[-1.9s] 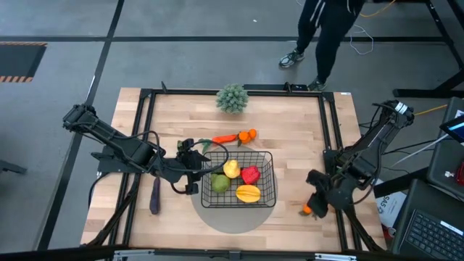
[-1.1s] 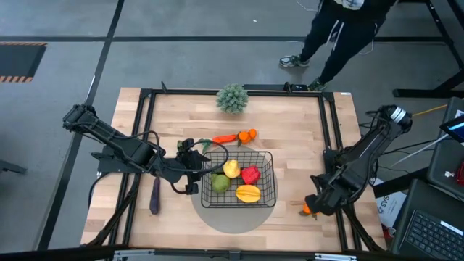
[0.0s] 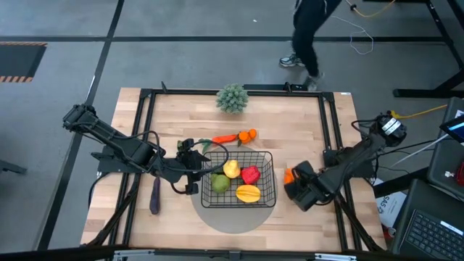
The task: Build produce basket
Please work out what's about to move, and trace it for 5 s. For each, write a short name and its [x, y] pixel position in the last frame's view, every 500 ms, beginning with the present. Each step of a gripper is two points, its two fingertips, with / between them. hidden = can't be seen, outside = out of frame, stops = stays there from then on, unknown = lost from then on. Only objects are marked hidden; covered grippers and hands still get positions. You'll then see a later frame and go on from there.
robot's left gripper: [212, 161]/[213, 170] [212, 161]/[213, 170] [201, 176]/[201, 184] [166, 190]/[168, 197] [167, 164]/[171, 170] [167, 149]/[172, 155] [167, 143]/[173, 147] [176, 144]/[181, 147] [182, 152]/[187, 156] stops

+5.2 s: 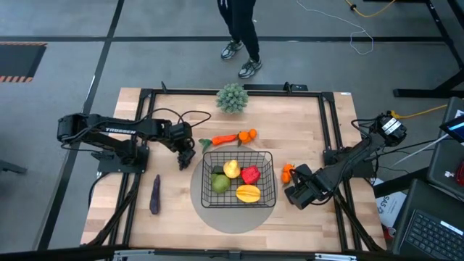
dark grape bunch: [184, 154] [183, 154] [183, 154] [183, 154] [180, 148] [186, 146] [211, 159] [217, 169] [220, 174] [223, 178] [223, 178]
round green fruit: [220, 183] [220, 183] [220, 183] [220, 183] [220, 183] [220, 183] [220, 183] [220, 183] [220, 185] [220, 195] [220, 195]
robot's left gripper: [180, 150]/[186, 155] [173, 149]/[181, 154] [172, 151]/[179, 156] [174, 153]/[177, 155] [174, 144]/[174, 145] [188, 142]/[188, 142] [212, 161]/[212, 161] [216, 170]/[216, 171] [219, 170]/[219, 174] [217, 169]/[217, 175] [197, 168]/[197, 175]

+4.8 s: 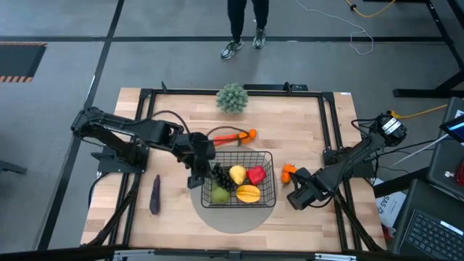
purple eggplant: [155, 195] [155, 195] [155, 195] [155, 195] [155, 195] [155, 195] [155, 195] [155, 195] [166, 192] [188, 176] [209, 166]
robot's left gripper: [211, 171]/[211, 177] [162, 174]/[165, 180] [145, 180]/[149, 185] [146, 192]/[151, 196] [146, 191]/[151, 194] [141, 188]/[149, 192] [153, 198]/[163, 201] [152, 197]/[159, 198] [169, 201]/[172, 202] [191, 177]/[193, 181] [208, 159]/[209, 163]

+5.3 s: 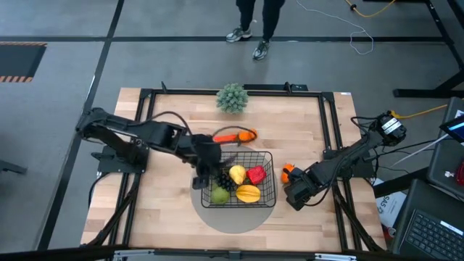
purple eggplant: [219, 166] [236, 191] [239, 190] [240, 189] [243, 195] [246, 200] stops
robot's left gripper: [220, 168]/[219, 172] [236, 193]/[235, 197] [240, 191]/[239, 196] [241, 189]/[240, 195] [241, 188]/[240, 196] [239, 179]/[239, 187] [222, 160]/[223, 168] [213, 138]/[215, 145] [207, 126]/[210, 132] [195, 124]/[199, 130] [195, 124]/[199, 130]
robot's right gripper: [303, 197]/[306, 194] [303, 197]/[306, 194] [302, 196]/[305, 193] [301, 196]/[305, 193] [304, 200]/[308, 196] [312, 208]/[315, 205] [318, 201]/[322, 197] [314, 181]/[318, 179] [328, 171]/[333, 169] [310, 171]/[314, 169] [309, 172]/[315, 168]

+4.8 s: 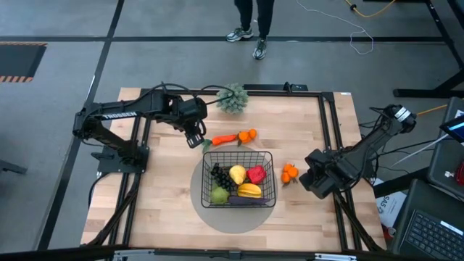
cluster of three oranges: [289, 174] [289, 174] [289, 174] [289, 174] [289, 174] hidden hidden [299, 157] [293, 144] [275, 142] [265, 144]
robot's left gripper: [195, 124]/[199, 130] [191, 125]/[194, 132] [176, 127]/[179, 133] [167, 124]/[171, 130] [165, 129]/[169, 135] [165, 129]/[169, 135] [165, 129]/[169, 135] [165, 129]/[169, 135] [165, 129]/[169, 135] [165, 129]/[169, 135] [175, 127]/[179, 133]
robot's right gripper: [309, 170]/[313, 167] [304, 177]/[311, 172] [301, 179]/[308, 174] [300, 182]/[306, 177] [293, 181]/[300, 177] [292, 180]/[297, 177] [293, 179]/[293, 179] [308, 167]/[308, 167] [301, 154]/[301, 154] [276, 150]/[276, 150] [265, 144]/[265, 144]

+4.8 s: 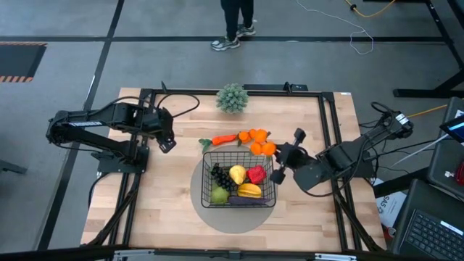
cluster of three oranges: [262, 144] [268, 144] [267, 144] [262, 141] [257, 155] [257, 155] [255, 158] [239, 178] [244, 186] stops
robot's left gripper: [167, 129]/[171, 135] [181, 132]/[184, 138] [200, 133]/[201, 141] [202, 142]/[202, 149] stops
robot's right gripper: [267, 145]/[267, 145] [270, 142]/[270, 142] [272, 142]/[272, 142] [267, 142]/[267, 142] [263, 156]/[263, 156] [263, 156]/[263, 156] [263, 156]/[263, 156] [257, 162]/[257, 157] [254, 160]/[254, 153] [255, 137]/[258, 131] [248, 128]/[250, 123]

